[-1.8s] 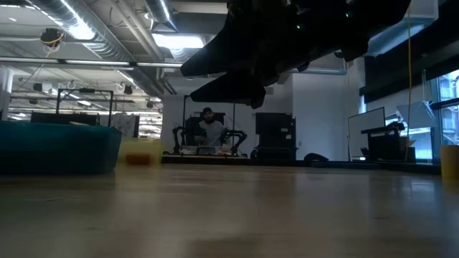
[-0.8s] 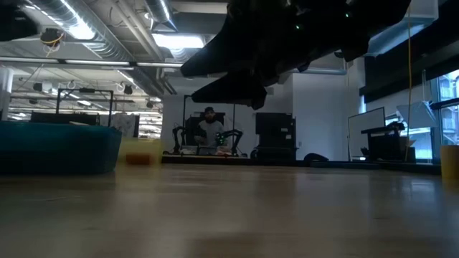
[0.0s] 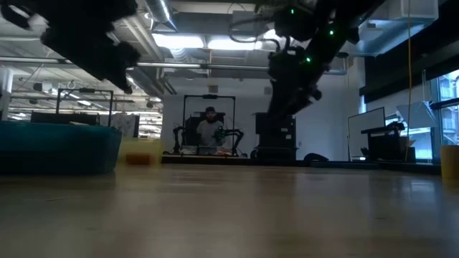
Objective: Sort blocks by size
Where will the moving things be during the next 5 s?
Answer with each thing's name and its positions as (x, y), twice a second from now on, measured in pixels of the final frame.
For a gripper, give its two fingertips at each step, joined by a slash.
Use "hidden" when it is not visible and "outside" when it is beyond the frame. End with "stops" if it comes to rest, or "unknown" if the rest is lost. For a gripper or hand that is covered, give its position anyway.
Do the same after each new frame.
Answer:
dark blue flat block: (326, 164) (326, 164) (325, 164) (325, 164) (321, 165) (315, 167) (315, 167) (316, 167) (320, 167) (322, 168) (319, 163)
robot's left gripper: (124, 88)/(106, 81) (185, 82)/(179, 79) (191, 82)/(189, 81) (191, 82)/(190, 81) (191, 82)/(190, 81) (191, 82)/(190, 81) (191, 82)/(190, 81) (191, 82)/(190, 80) (191, 82)/(189, 81) (191, 82)/(190, 81) (192, 76)/(190, 74)
robot's right gripper: (268, 118)/(280, 120) (301, 137)/(315, 135) (310, 157)/(317, 157) (311, 164)/(312, 164) (303, 167)/(304, 167) (303, 137)/(304, 137) (306, 133)/(307, 132) (317, 160)/(312, 153) (314, 173)/(310, 168) (312, 172)/(313, 172) (309, 167)/(311, 167)

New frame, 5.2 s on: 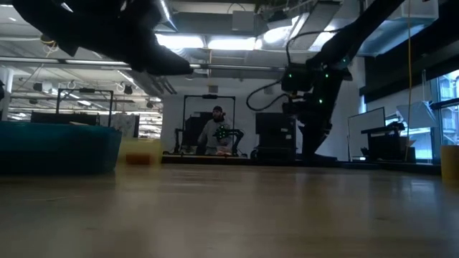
dark blue flat block: (316, 159) (280, 144) (219, 75) (127, 49) (22, 55) hidden hidden hidden hidden hidden hidden
robot's left gripper: (192, 71)/(189, 67) (162, 74)/(150, 64) (104, 63)/(85, 48) (99, 37)/(79, 20) (98, 40)/(78, 24) (99, 40)/(79, 24) (99, 40)/(79, 24) (99, 40)/(79, 24) (99, 40)/(79, 24) (99, 40)/(79, 24) (81, 51)/(60, 32)
robot's right gripper: (303, 159)/(305, 160) (265, 140)/(267, 143) (201, 59)/(204, 72) (98, 11)/(111, 33) outside outside outside outside outside outside outside/(28, 47)

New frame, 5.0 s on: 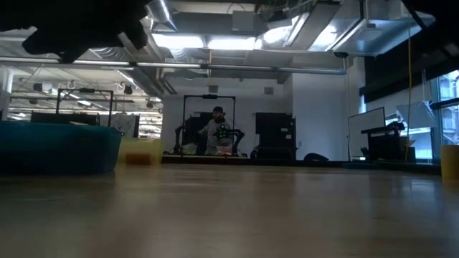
dark blue flat block: (361, 166) (361, 166) (361, 166) (361, 166) (361, 166) (361, 166) (361, 166) (361, 166) (361, 166) (361, 166) (345, 166)
robot's left gripper: (81, 51)/(60, 32) (0, 77)/outside outside outside (10, 47)/outside (100, 66)/(72, 53) (131, 73)/(112, 67) (158, 86)/(148, 82) (172, 85)/(166, 85) stops
robot's right gripper: outside/(28, 47) (23, 68)/(67, 84) (49, 88)/(87, 100) (86, 79)/(117, 91) (248, 100)/(248, 93) (277, 101)/(275, 92) (333, 123)/(336, 118) (344, 136)/(354, 131) (352, 156)/(358, 154) (348, 164)/(349, 164) (332, 165)/(332, 165)

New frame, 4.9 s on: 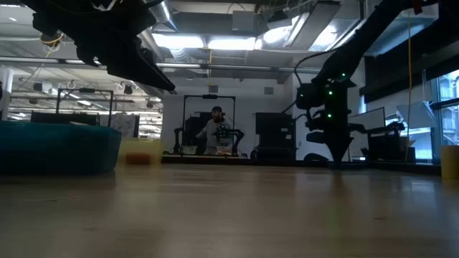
dark blue flat block: (349, 166) (333, 167) (344, 168) (339, 169) (343, 169) (329, 163) (272, 145) (180, 73) (125, 30) hidden hidden
robot's left gripper: (173, 88)/(167, 88) (173, 88)/(167, 88) (171, 90)/(165, 90) (171, 91)/(165, 90) (172, 90)/(166, 90) (168, 82)/(160, 80) (130, 74)/(117, 64) (96, 64)/(82, 51) (97, 54)/(81, 40) (100, 50)/(84, 36) (102, 47)/(85, 33)
robot's right gripper: (336, 165)/(337, 165) (325, 165)/(325, 165) (347, 154)/(342, 151) (344, 171)/(336, 166) (342, 174)/(338, 172) (326, 167)/(324, 166) (267, 147)/(267, 148) (180, 39)/(186, 53) outside/(64, 15) outside outside

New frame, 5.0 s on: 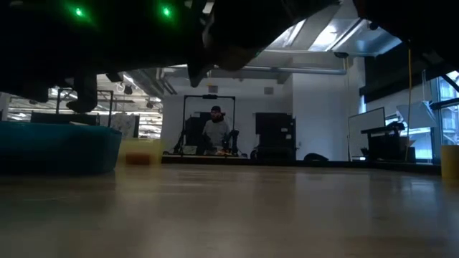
robot's left gripper: (102, 47)/(85, 33) (102, 48)/(85, 33) (102, 47)/(85, 33) (90, 38)/(68, 20) (48, 25)/(20, 5) outside outside outside outside outside (44, 55)/(44, 55)
robot's right gripper: outside outside outside outside (111, 27)/(156, 50) (158, 107)/(187, 110) (158, 107)/(187, 110) (276, 58)/(284, 61) (334, 64)/(338, 62) (438, 102)/(445, 96) outside

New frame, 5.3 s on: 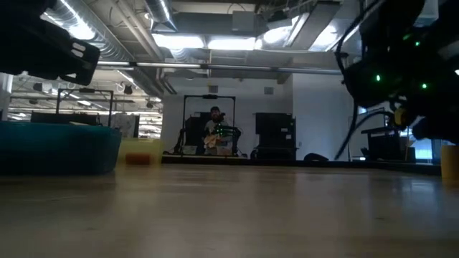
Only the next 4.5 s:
red flat block: hidden hidden hidden (425, 177) (425, 177) (426, 176) (428, 175) (421, 175) (413, 174) (282, 106)
robot's left gripper: (76, 65)/(76, 65) (86, 69)/(86, 69) (79, 66)/(79, 66) (79, 66)/(79, 66) (79, 66)/(79, 66) (80, 67)/(79, 67) (80, 67)/(79, 67) (76, 67)/(71, 64) (92, 73)/(61, 58) (91, 48)/(64, 33)
robot's right gripper: outside outside outside (414, 153)/(431, 145) (446, 167)/(455, 157) (415, 177)/(431, 171) (419, 189)/(434, 182) (417, 188)/(425, 185) (408, 184)/(410, 181) (274, 114)/(277, 120)

